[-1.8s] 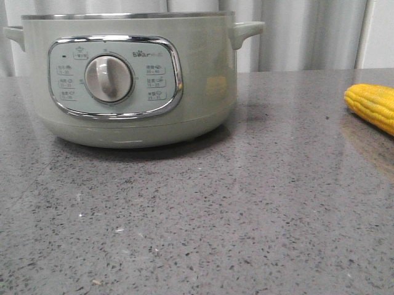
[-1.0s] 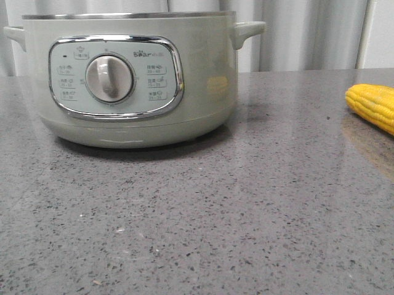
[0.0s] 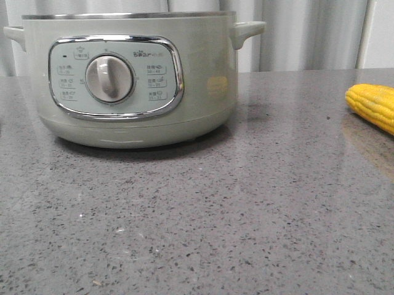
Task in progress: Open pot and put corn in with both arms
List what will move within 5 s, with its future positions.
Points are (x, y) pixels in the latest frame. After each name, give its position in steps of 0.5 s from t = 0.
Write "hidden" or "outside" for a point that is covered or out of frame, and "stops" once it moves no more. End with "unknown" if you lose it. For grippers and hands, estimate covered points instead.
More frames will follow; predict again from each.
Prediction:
yellow corn cob: (376, 108) (376, 108) (376, 108) hidden (184, 1) hidden hidden hidden hidden hidden hidden

